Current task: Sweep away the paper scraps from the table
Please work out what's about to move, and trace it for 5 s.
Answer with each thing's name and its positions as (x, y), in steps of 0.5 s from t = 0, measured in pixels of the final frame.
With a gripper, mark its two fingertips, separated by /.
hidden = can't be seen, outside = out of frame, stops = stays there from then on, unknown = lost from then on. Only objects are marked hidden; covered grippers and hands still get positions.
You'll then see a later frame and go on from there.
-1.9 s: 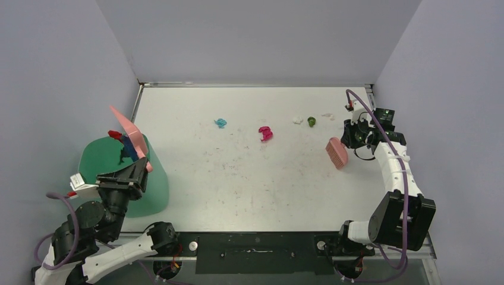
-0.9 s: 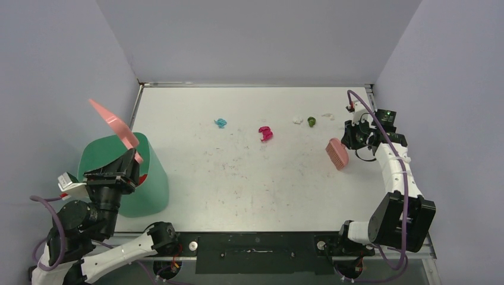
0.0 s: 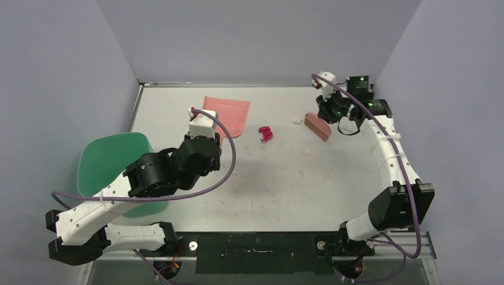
pink dustpan: (225, 119) (217, 146) (189, 146) (194, 148) (201, 149) (227, 165) (248, 187) (255, 191) (261, 183) (267, 172) (256, 165)
pink hand brush: (320, 124) hidden (233, 103) hidden hidden hidden (324, 106) (300, 116) (282, 136) (276, 156) (280, 120)
light blue paper scrap: hidden (220, 123) hidden hidden hidden (261, 173) (261, 173) (261, 173) (266, 166) hidden (253, 164)
green paper scrap: hidden hidden (311, 121) hidden hidden hidden (311, 121) (306, 126) (282, 149) (268, 177) (260, 166)
thin white paper scrap: hidden hidden (328, 116) (328, 116) (328, 116) hidden (328, 116) (315, 123) (298, 147) (299, 153) (299, 153)
robot's left gripper: (214, 148)/(220, 149) (198, 172)/(204, 174) (177, 175)/(183, 175) (173, 169)/(179, 169) (174, 175)/(180, 175) (207, 182)/(212, 184) (229, 200)/(233, 203) (235, 202)/(239, 205) (239, 198)/(244, 200) (249, 188)/(253, 190) (235, 182)/(240, 184)
robot's right gripper: (319, 115)/(321, 113) (266, 100)/(266, 97) (231, 106)/(231, 103) (225, 122)/(224, 120) (244, 153)/(242, 151) (298, 122)/(297, 119) (320, 91)/(322, 89) (296, 106)/(297, 103) (278, 129)/(279, 127) (269, 149)/(270, 147) (279, 106)/(280, 104)

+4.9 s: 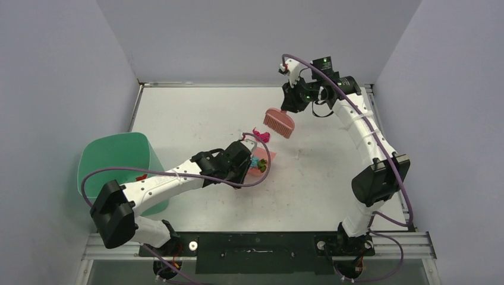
pink dustpan: (258, 164) (242, 179) (245, 176) (242, 159) (240, 142) (222, 131) (183, 131) (144, 131) (128, 139) (136, 146) (126, 134)
pink hand brush: (281, 120) (269, 124) (260, 157) (274, 153) (288, 148) (294, 146) (293, 147) (291, 148) (291, 151) stops
light blue paper scrap: (254, 162) (240, 177) hidden hidden hidden (215, 138) (179, 140) (143, 141) hidden hidden hidden
magenta paper scrap: (261, 136) (261, 136) (248, 171) (245, 153) (241, 135) (221, 124) (178, 127) (134, 129) hidden hidden hidden
green paper scrap: (262, 165) (246, 179) (244, 181) (242, 166) (239, 152) (222, 142) (187, 140) (151, 138) (130, 156) hidden hidden
robot's left gripper: (238, 181)/(242, 183) (223, 194)/(228, 196) (226, 193)/(231, 194) (231, 185)/(236, 187) (227, 171)/(232, 173) (216, 154)/(222, 155) (190, 148)/(195, 147) (157, 153)/(162, 151) (148, 164)/(147, 161) (162, 168)/(160, 164) (150, 161)/(147, 158)
robot's right gripper: (281, 108)/(282, 106) (263, 117)/(264, 115) (253, 147)/(254, 144) (282, 129)/(283, 127) (300, 125)/(301, 123) (296, 131)/(298, 130) (295, 133)/(296, 132) (295, 135)/(296, 133) (295, 137)/(296, 135) (295, 141)/(296, 139) (295, 141)/(296, 139)

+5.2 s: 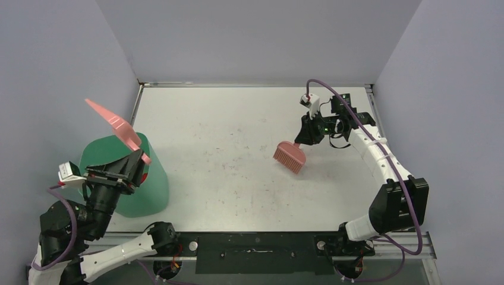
pink dustpan: (120, 128) (188, 96) (228, 130) (255, 169) (273, 193) (275, 192) (277, 192) (276, 191) (276, 190) (270, 190) (265, 193)
pink hand brush: (292, 154) (327, 135) (344, 126) (355, 119) (355, 116) (339, 125) (324, 133) (316, 136) (313, 134) (304, 135) (290, 149)
thin white paper scrap: hidden (299, 153) (299, 153) (299, 153) (299, 153) (297, 155) (295, 157) (295, 158) (295, 158) (293, 159) (290, 163)
thin white paper scrap: hidden hidden (349, 129) (346, 129) (342, 129) hidden hidden hidden (281, 166) stops
robot's left gripper: (147, 152)/(145, 149) (201, 135)/(206, 134) (243, 165)/(248, 167) (250, 192)/(255, 196) (249, 202)/(253, 206) (250, 204)/(254, 207) (255, 201)/(258, 204) (246, 199)/(255, 206) (250, 201)/(255, 206) (246, 202)/(250, 205) (237, 205)/(241, 208)
robot's right gripper: (296, 140)/(297, 139) (336, 122)/(337, 121) (379, 119)/(381, 119) (383, 106)/(386, 105) (351, 107)/(353, 106) (316, 139)/(318, 137) (318, 128)/(320, 127) (317, 125)/(319, 123) (315, 121)/(317, 120) (302, 123)/(304, 121) (286, 138)/(287, 136)

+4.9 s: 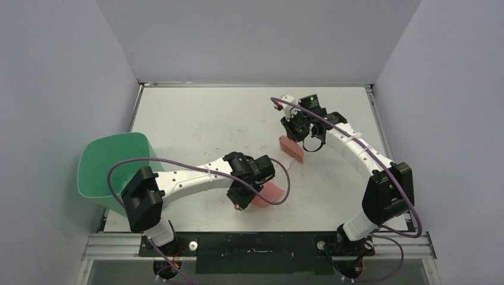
pink dustpan: (264, 194) (268, 190) (269, 178) (261, 159) (228, 148) (182, 145) (136, 142) (131, 143) (132, 140) (125, 138) (137, 120)
pink hand brush: (292, 146) (282, 164) (305, 142) (316, 146) (316, 151) (312, 152) stops
thin white paper scrap: (290, 163) hidden (268, 167) (259, 156) (227, 149) (181, 149) (135, 149) hidden hidden hidden hidden
thin white paper scrap: (279, 167) hidden (267, 176) (258, 164) (226, 156) (182, 155) (138, 154) hidden hidden hidden hidden
robot's left gripper: (237, 205)/(242, 209) (243, 202)/(248, 205) (242, 197)/(247, 200) (237, 186)/(242, 189) (218, 175)/(224, 176) (182, 174)/(188, 173) (156, 176)/(158, 173) (171, 174)/(170, 171) (165, 165)/(162, 162) (156, 160)/(152, 157) (170, 150)/(170, 147)
robot's right gripper: (288, 136)/(290, 134) (277, 150)/(279, 148) (303, 125)/(305, 123) (321, 136)/(323, 134) (316, 142)/(318, 141) stops

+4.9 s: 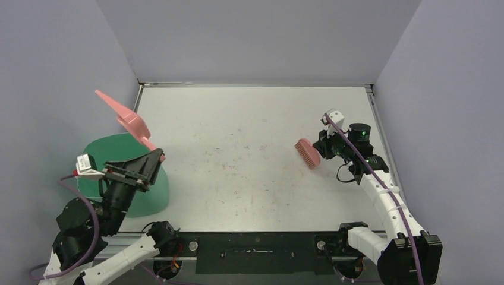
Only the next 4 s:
pink dustpan: (129, 122) (196, 103) (245, 143) (264, 158) (270, 151) (272, 147) stops
pink hand brush: (310, 152) (313, 151) (324, 143) hidden hidden hidden (324, 161) stops
robot's left gripper: (165, 151)/(164, 148) (210, 144)/(215, 142) (240, 167)/(245, 169) (246, 177)/(250, 179) (253, 167)/(258, 169) (255, 161)/(263, 163) (240, 153)/(254, 160) (222, 140)/(245, 148) (220, 139)/(244, 147)
robot's right gripper: (314, 144)/(316, 142) (318, 143)/(320, 142) (323, 141)/(325, 139) (328, 136)/(329, 133) (323, 150)/(325, 148) (314, 168)/(322, 156) (309, 158)/(326, 145) (324, 130)/(345, 128) (329, 128)/(351, 126)

